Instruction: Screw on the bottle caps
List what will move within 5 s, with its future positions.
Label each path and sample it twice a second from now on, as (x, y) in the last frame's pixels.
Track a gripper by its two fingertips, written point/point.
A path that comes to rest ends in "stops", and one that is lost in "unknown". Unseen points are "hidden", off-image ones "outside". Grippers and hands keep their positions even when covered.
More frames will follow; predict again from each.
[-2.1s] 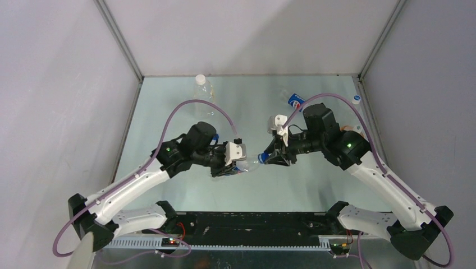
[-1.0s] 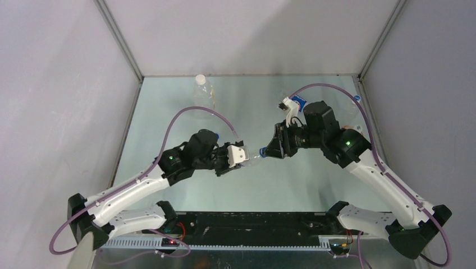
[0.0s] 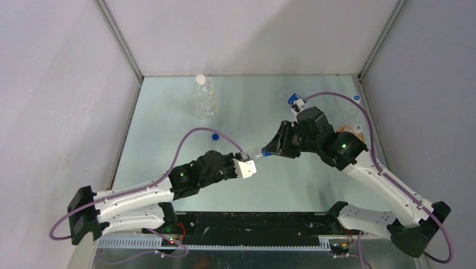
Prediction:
clear Pepsi bottle: (234, 163) (235, 164) (231, 163) (223, 162) (216, 160) (209, 159) (205, 159) (216, 165) (229, 170) (246, 176) (260, 180)
blue bottle cap: (266, 152) (267, 168) (262, 173) (252, 168) (243, 163) (234, 158) (230, 155) (245, 156) (256, 155) (262, 151) (264, 148)
robot's left gripper: (242, 156)/(244, 162) (246, 162)/(248, 168) (233, 161)/(236, 166) (217, 152)/(221, 155) (208, 152)/(213, 154) (204, 155)/(209, 157) (203, 158)/(208, 160) (211, 160)/(215, 162) (231, 174)/(234, 175) (226, 172)/(237, 173) (213, 148)/(228, 154)
robot's right gripper: (265, 149)/(270, 151) (261, 140)/(279, 140) (275, 145)/(296, 142) (263, 155)/(283, 150) (249, 154)/(266, 147) (235, 154)/(247, 148) (226, 150)/(232, 146) (235, 152)/(236, 152) (266, 153)/(267, 153) (269, 151)/(269, 151) (267, 144)/(267, 144)

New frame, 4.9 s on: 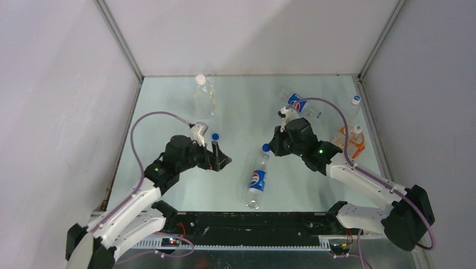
clear Pepsi bottle: (258, 180) (265, 182) (272, 184) stops
blue bottle cap: (266, 148) (258, 149) (249, 150) (248, 150) (248, 148) (253, 137) hidden hidden (256, 158) stops
robot's left gripper: (214, 155)/(230, 159) (222, 140)/(234, 154) (241, 137)/(248, 159) (249, 141)/(253, 160) (251, 146)/(253, 155) (253, 134)/(256, 139) (254, 147)/(259, 150) (252, 157)/(260, 161) (236, 144)/(255, 152) (202, 146)/(223, 150) (197, 149)/(216, 154)
robot's right gripper: (269, 145)/(269, 145) (259, 139)/(259, 139) (250, 145)/(250, 145) (248, 147)/(248, 147) (248, 147)/(248, 146) (268, 145)/(282, 140) (291, 158)/(311, 158) (293, 166)/(315, 166) (282, 166)/(304, 166) (268, 160)/(289, 162) (266, 169)/(284, 171)

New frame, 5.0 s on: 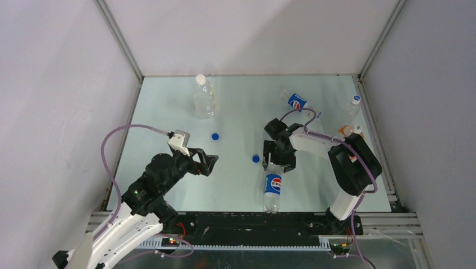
clear Pepsi bottle: (273, 184) (269, 184) (272, 176) (274, 175) (263, 171) (233, 167) (213, 165) (212, 169) stops
robot's left gripper: (198, 150)/(217, 155) (221, 160)/(235, 169) (253, 165)/(265, 177) (271, 159)/(284, 169) (269, 156)/(277, 163) (235, 153)/(243, 160) (217, 152)/(226, 161) (216, 157)/(224, 166) stops
robot's right gripper: (266, 169)/(283, 171) (261, 164)/(275, 164) (266, 151)/(279, 151) (271, 151)/(282, 150) (263, 148)/(274, 147) (260, 151)/(277, 146) (261, 156)/(279, 151) (253, 158)/(268, 152) (251, 159)/(262, 155) (253, 160)/(261, 157) (254, 159)/(259, 157)

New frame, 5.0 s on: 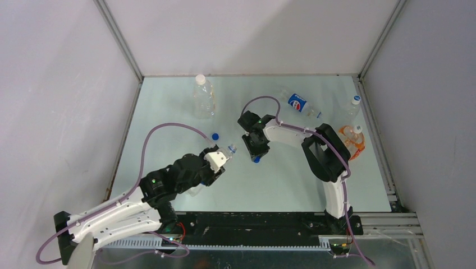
clear Pepsi bottle: (210, 171) (213, 170) (226, 165) (233, 167) (234, 168) (235, 169) (235, 171) (235, 172) stops
blue bottle cap: (256, 158) (265, 156) (269, 156) (273, 158) (273, 163) (273, 165) (272, 165) (271, 167) (270, 168) stops
robot's left gripper: (215, 159)/(222, 169) (218, 159)/(225, 169) (238, 157)/(241, 169) (244, 163)/(243, 175) (245, 165)/(243, 177) (248, 165)/(245, 178) (249, 167)/(246, 179) (248, 169)/(245, 181) stops
robot's right gripper: (254, 159)/(259, 157) (263, 155)/(267, 152) (269, 154)/(271, 148) (272, 160)/(272, 153) (273, 168)/(272, 161) (273, 168)/(271, 160) (272, 168)/(270, 160) (271, 170)/(269, 162) (270, 171)/(268, 163) (268, 171)/(267, 163) (266, 170)/(264, 163)

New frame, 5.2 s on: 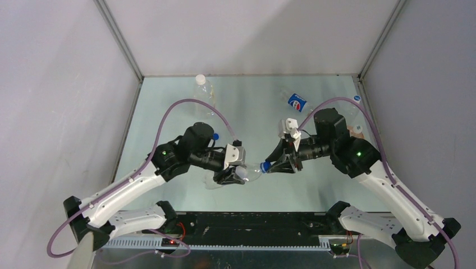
clear Pepsi bottle: (234, 175) (235, 171) (234, 165) (234, 164) (235, 165) (241, 165) (252, 178) (251, 182) (252, 182) (251, 176) (249, 169)
blue bottle cap: (266, 166) (263, 161) (262, 154) hidden hidden (269, 150) (273, 163) (273, 169) (274, 169) (273, 163) (272, 157)
robot's left gripper: (247, 170)/(245, 182) (246, 166)/(247, 178) (246, 157)/(249, 169) (248, 153)/(252, 163) (251, 150)/(257, 161) (255, 157)/(259, 168) (260, 172)/(259, 184) (260, 176)/(257, 188) (261, 175)/(258, 186) (261, 170)/(259, 182) (256, 154)/(259, 166)
robot's right gripper: (265, 169)/(264, 162) (262, 162)/(263, 157) (261, 152)/(265, 150) (263, 147)/(268, 148) (259, 148)/(272, 151) (270, 150)/(287, 140) (285, 171)/(289, 148) (279, 177)/(278, 159) (276, 173)/(274, 163) (275, 169)/(275, 161) (270, 155)/(275, 153)

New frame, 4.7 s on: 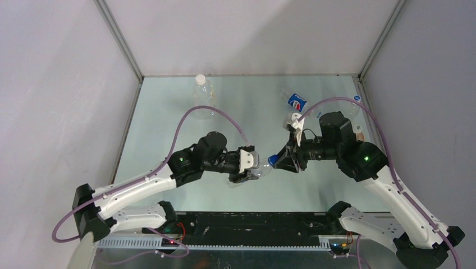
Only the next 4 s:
clear Pepsi bottle: (251, 172) (247, 167) (245, 164) (248, 173) (250, 180) (247, 176) (243, 163) (246, 165) (251, 173)
blue bottle cap: (273, 160) (272, 156) (271, 154) (273, 164) (275, 172) (274, 168) (270, 154) (273, 156) (277, 167)
robot's left gripper: (258, 164)/(258, 177) (256, 152)/(260, 163) (253, 160)/(254, 172) (258, 174)/(255, 186) (259, 175)/(256, 187) (257, 168)/(256, 180) (253, 152)/(255, 163) (253, 155)/(254, 167) (260, 170)/(258, 182)
robot's right gripper: (273, 165)/(275, 158) (271, 152)/(276, 151) (278, 165)/(287, 150) (282, 180)/(282, 159) (276, 177)/(275, 165) (274, 167)/(275, 162) (273, 153)/(277, 152) (282, 167)/(289, 147) (279, 175)/(279, 158)

